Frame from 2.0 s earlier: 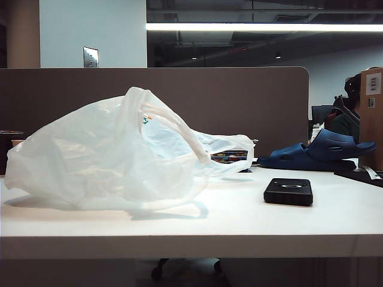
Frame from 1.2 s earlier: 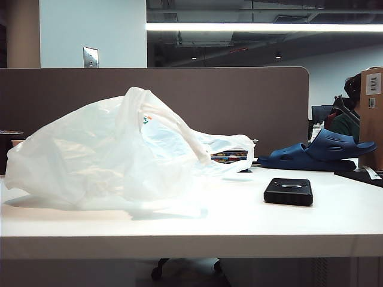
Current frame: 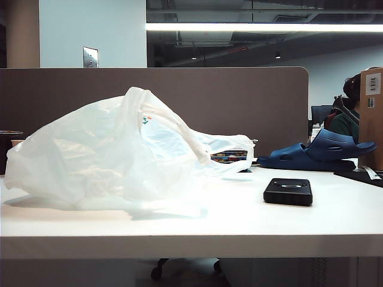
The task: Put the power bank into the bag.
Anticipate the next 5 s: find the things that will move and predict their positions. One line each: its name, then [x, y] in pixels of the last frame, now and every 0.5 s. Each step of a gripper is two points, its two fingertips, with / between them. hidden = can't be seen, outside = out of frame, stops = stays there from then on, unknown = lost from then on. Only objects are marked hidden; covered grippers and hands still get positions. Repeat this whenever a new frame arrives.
robot's right gripper: outside outside outside [277, 38]/[290, 42] [266, 104]/[280, 106] [259, 129]/[307, 131] [258, 156]/[307, 156] [267, 179]/[318, 179] [261, 174]/[310, 178] [265, 190]/[315, 196] [263, 188]/[312, 195]

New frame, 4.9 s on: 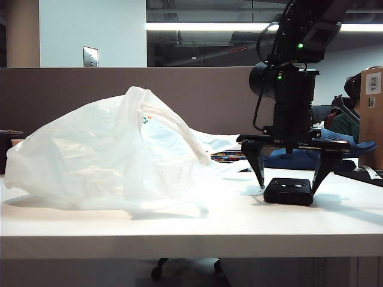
black power bank: [288, 191] [288, 191] [288, 191] [290, 188] [293, 167] [298, 141] [301, 132] [301, 130] [300, 129] [299, 129] [297, 129]
white plastic bag: [121, 154] [121, 154] [121, 154] [121, 154] [121, 154] [121, 154] [121, 154] [121, 154] [121, 154] [118, 156] [114, 155]
robot's left gripper: outside outside outside outside outside outside outside [126, 27]/[152, 21] [161, 79]/[186, 92] [160, 107]/[179, 133] [136, 110]/[144, 129]
robot's right gripper: [263, 188]/[312, 195] [269, 190]/[310, 195] [271, 190]/[309, 194] [271, 189]/[308, 193] [275, 164]/[312, 167] [278, 137]/[314, 141] [280, 128]/[316, 132] [279, 127]/[314, 131] [278, 127]/[313, 131] [276, 126]/[312, 131] [275, 125]/[310, 130]

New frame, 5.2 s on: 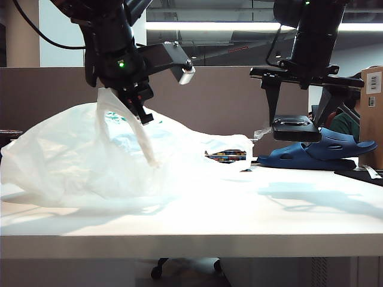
black power bank: [296, 129] [294, 129] [280, 131] [251, 125] [236, 154] [225, 190] [228, 193] [229, 194] [229, 194] [225, 194] [210, 194]
white plastic bag: [113, 155] [163, 155] [173, 146] [205, 146] [190, 151] [165, 157] [168, 159] [175, 155] [183, 146] [187, 139] [189, 130]
robot's left gripper: [140, 116]/[140, 117] [172, 110]/[172, 111] [178, 92]/[179, 93] [203, 89]/[204, 89] [215, 87]/[216, 88] [223, 104]/[223, 104] [223, 104]/[223, 105] [214, 106]/[215, 107] [214, 89]/[215, 90] [206, 85]/[207, 86] [180, 51]/[185, 55]
robot's right gripper: [274, 125]/[309, 130] [270, 125]/[305, 131] [251, 124]/[285, 137] [224, 113]/[255, 131] [212, 154]/[240, 170] [198, 170]/[226, 187] [206, 178]/[244, 195] [206, 171]/[249, 191] [216, 153]/[260, 170] [232, 139]/[276, 153] [240, 137]/[284, 149]

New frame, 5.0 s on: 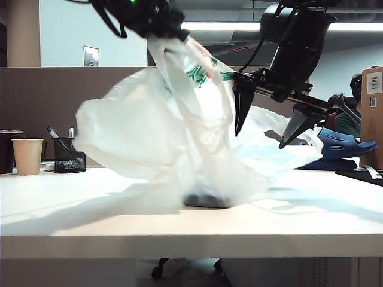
black power bank: [208, 194] [194, 190] stops
white plastic bag: [189, 129] [188, 122] [187, 122] [183, 123] [179, 124] [177, 122] [176, 120] [175, 121] [170, 124] [167, 130] [166, 131]
robot's left gripper: [179, 46]/[184, 50] [172, 36]/[179, 40] [165, 54]/[188, 67] [173, 68]/[192, 77] [174, 75]/[192, 83] [172, 74]/[191, 81] [171, 45]/[191, 46] [166, 13]/[187, 4] [146, 2]/outside outside outside
robot's right gripper: [239, 137]/[283, 148] [239, 142]/[283, 154] [234, 139]/[276, 154] [227, 131]/[268, 147] [221, 121]/[259, 137] [223, 102]/[259, 118] [229, 91]/[265, 108] [229, 95]/[267, 113] [236, 74]/[276, 94] [244, 47]/[285, 68] [276, 12]/[304, 23]

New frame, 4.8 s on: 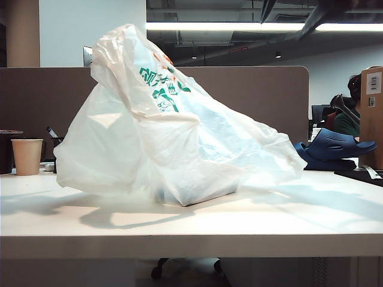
robot's right gripper: [262, 24]/[298, 39] outside outside outside outside outside outside outside outside outside outside

